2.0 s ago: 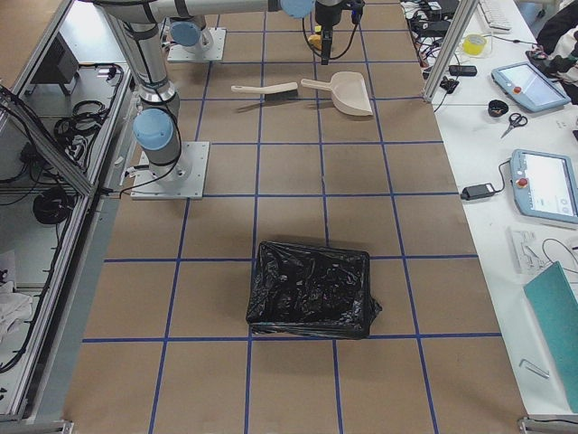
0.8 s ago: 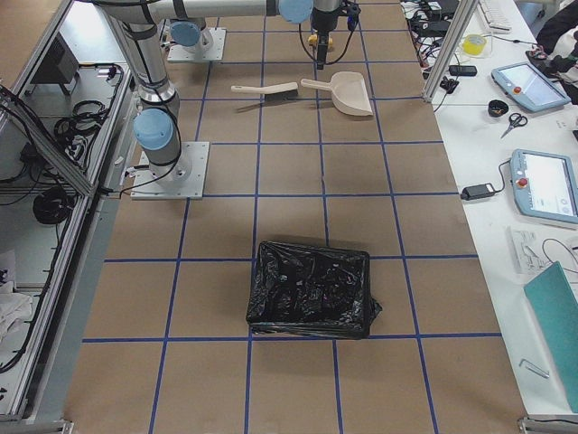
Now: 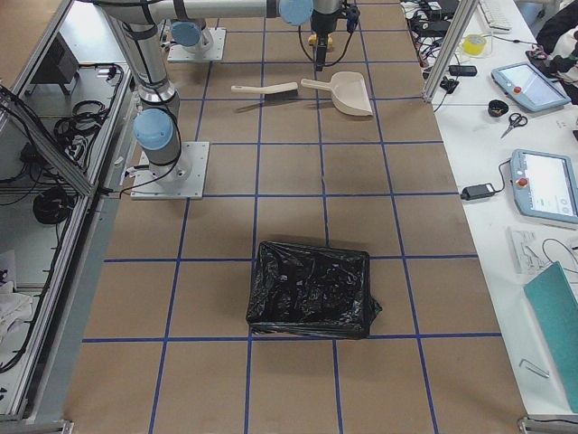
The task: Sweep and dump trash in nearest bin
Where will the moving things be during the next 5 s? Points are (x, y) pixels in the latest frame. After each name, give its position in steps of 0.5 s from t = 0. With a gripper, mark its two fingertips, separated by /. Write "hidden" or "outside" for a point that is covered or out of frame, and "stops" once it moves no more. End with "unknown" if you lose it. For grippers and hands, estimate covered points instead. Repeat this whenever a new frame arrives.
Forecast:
robot's left gripper: outside outside outside outside outside (343, 10)/(346, 21) (342, 40)/(344, 52) (332, 64)/(333, 77) (321, 78)/(321, 91) (315, 82)/(315, 93) (313, 87)/(313, 91)
robot's right gripper: (321, 52)/(319, 70) (321, 53)/(319, 70) (320, 54)/(319, 71) (312, 63)/(309, 80) (295, 58)/(293, 74) (269, 69)/(271, 82) (255, 76)/(258, 88) (249, 82)/(253, 93) (248, 85)/(251, 95) (245, 87)/(246, 94) (243, 91)/(244, 95)

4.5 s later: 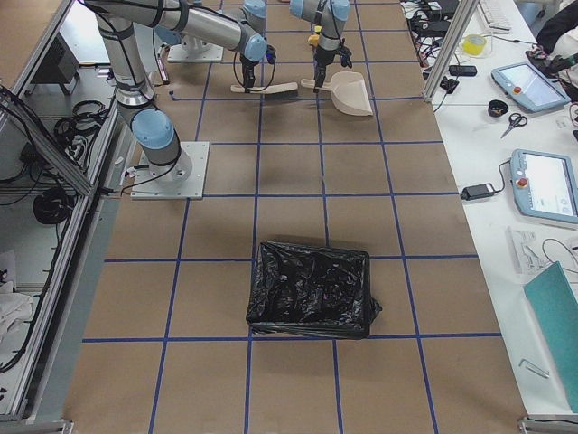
cream hand brush: (269, 91) (270, 90) (271, 89) (277, 87) (288, 83) (300, 79) (312, 70) (322, 62) (325, 57) (327, 52) (324, 49)
beige dustpan: (346, 92) (353, 84) (360, 76) (363, 59) (360, 31) (358, 3) (346, 2) (336, 4) (328, 9) (321, 15) (320, 16)
robot's left gripper: (315, 81)/(315, 93) (313, 87)/(313, 91) (318, 80)/(318, 84) (338, 52)/(338, 56) (340, 11)/(339, 14) outside outside outside outside outside outside
robot's right gripper: (245, 87)/(247, 94) (243, 91)/(244, 95) (244, 90)/(245, 94) (247, 90)/(248, 93) (257, 85)/(257, 88) (272, 79)/(273, 82) (287, 67)/(288, 71) (297, 61)/(297, 64) (301, 52)/(301, 55) (299, 48)/(299, 52) (297, 42)/(296, 46)

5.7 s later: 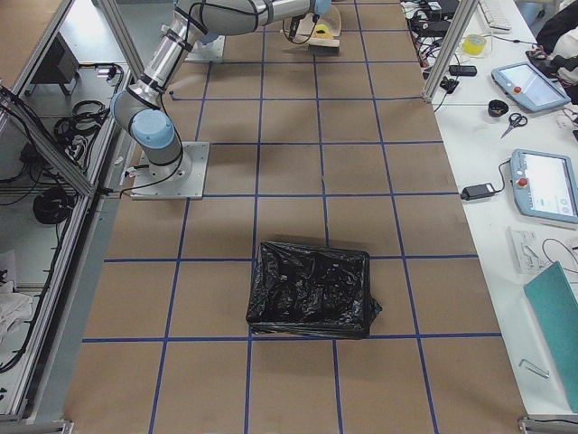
cream hand brush: (320, 44) (319, 36) (319, 28) (317, 21) (315, 15) (315, 14) (317, 18) (312, 33) (307, 52) (301, 69) (289, 82)
orange-yellow bread piece: (322, 37) (323, 31) (324, 26) (324, 22) (325, 22) (325, 21) (326, 19) hidden hidden hidden hidden
yellow sponge piece: (322, 29) (321, 23) (320, 17) (320, 14) hidden hidden (322, 7) hidden hidden hidden hidden
robot's right gripper: (291, 38)/(290, 41) (291, 28)/(290, 32) (292, 19)/(291, 23) (288, 12)/(288, 16) (285, 6)/(284, 11) (283, 3)/(282, 7) (286, 10)/(285, 14) (284, 31)/(283, 34) (277, 54)/(277, 57) (273, 65)/(272, 69) (261, 78)/(261, 82)

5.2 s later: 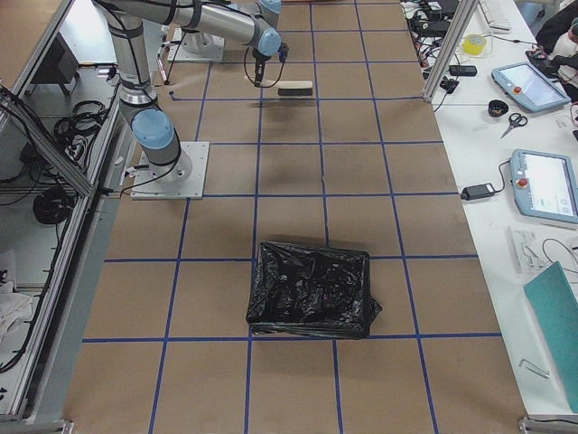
beige dustpan: hidden hidden hidden hidden hidden hidden hidden (372, 0) (373, 14) (367, 38) (359, 60)
robot's left gripper: outside outside outside outside outside outside outside outside outside (335, 29)/(333, 33) (324, 53)/(324, 57)
robot's right gripper: (257, 83)/(256, 87) (250, 88)/(250, 92) (249, 89)/(249, 93) (250, 85)/(250, 95) (251, 80)/(251, 93) (256, 68)/(255, 81) (271, 52)/(274, 65) (293, 52)/(299, 65) (323, 51)/(328, 65) (317, 51)/(324, 67) (295, 51)/(302, 68)

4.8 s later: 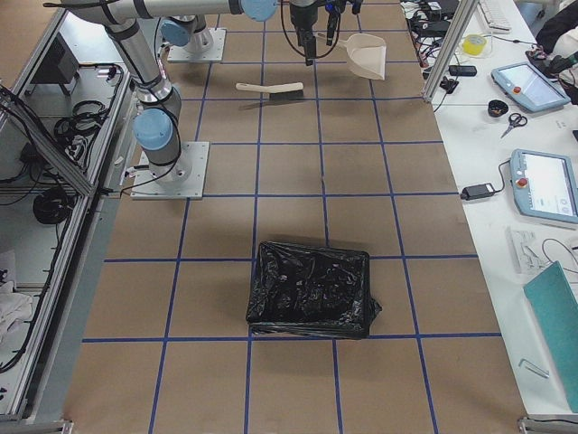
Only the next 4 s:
beige dustpan: (361, 53) (356, 67) (352, 80) (347, 91) (346, 92) stops
robot's left gripper: (329, 43)/(328, 47) (321, 59)/(320, 64) (317, 71)/(317, 76) (315, 79)/(314, 83) (312, 81)/(312, 86) (313, 72)/(314, 85) (323, 54)/(323, 66) (331, 13)/(333, 24) outside
robot's right gripper: (302, 47)/(309, 64) (295, 57)/(300, 73) (293, 57)/(297, 75) stops

